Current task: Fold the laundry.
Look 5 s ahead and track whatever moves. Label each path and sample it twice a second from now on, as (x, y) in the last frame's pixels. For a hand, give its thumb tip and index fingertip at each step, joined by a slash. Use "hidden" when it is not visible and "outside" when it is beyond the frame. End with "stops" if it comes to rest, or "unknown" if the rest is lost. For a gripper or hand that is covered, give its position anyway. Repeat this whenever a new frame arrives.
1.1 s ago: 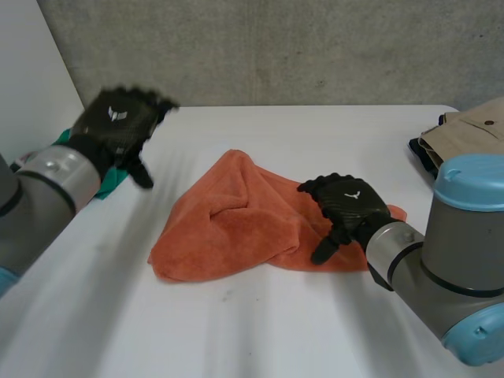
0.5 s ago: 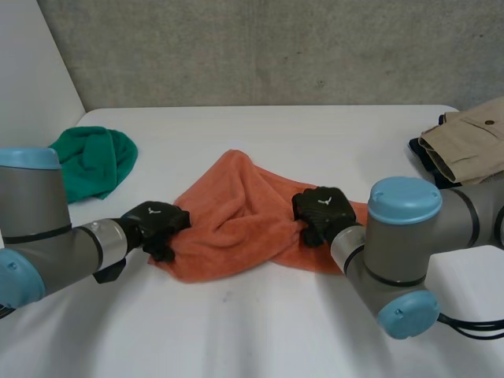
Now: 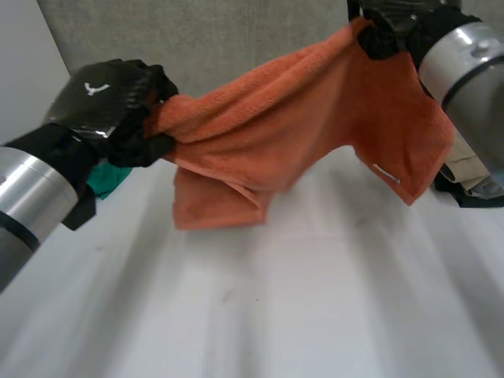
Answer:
orange towel: (303, 126) (272, 214) (266, 213) (273, 206) (280, 199) (287, 193) (272, 185) (257, 176) (254, 177) (263, 210) (275, 246)
left black-gloved robot hand: (171, 143)/(175, 97) (201, 228)/(216, 165) (183, 287)/(202, 224) (156, 241)/(169, 189) (130, 194)/(135, 154) (104, 147)/(102, 120) (106, 155)/(104, 131) (108, 162)/(107, 142) (100, 165)/(98, 145) (82, 217)/(84, 198) (70, 269)/(77, 250)
right black-gloved robot hand: (363, 40)/(356, 21) (309, 155)/(292, 93) (350, 265)/(317, 200) (377, 224)/(350, 177) (403, 183)/(383, 153) (429, 143)/(416, 130) (402, 168)/(391, 155) (376, 193)/(366, 179) (385, 209)/(375, 176) (432, 240)/(419, 214) (473, 262)/(454, 248)

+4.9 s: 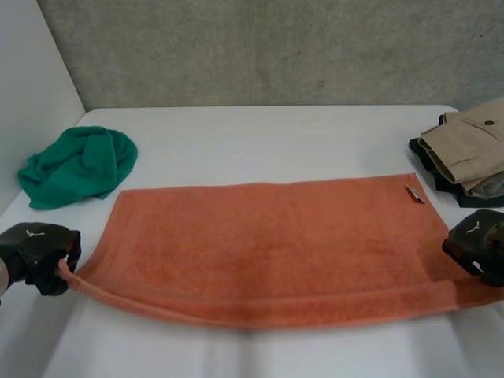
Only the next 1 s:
orange towel: (276, 252) (273, 220) (269, 215)
left black-gloved robot hand: (63, 285)/(71, 266) (97, 205)/(100, 183) (121, 192)/(128, 131)
right black-gloved robot hand: (484, 280)/(465, 268) (429, 191)/(409, 167) (412, 188)/(390, 132)

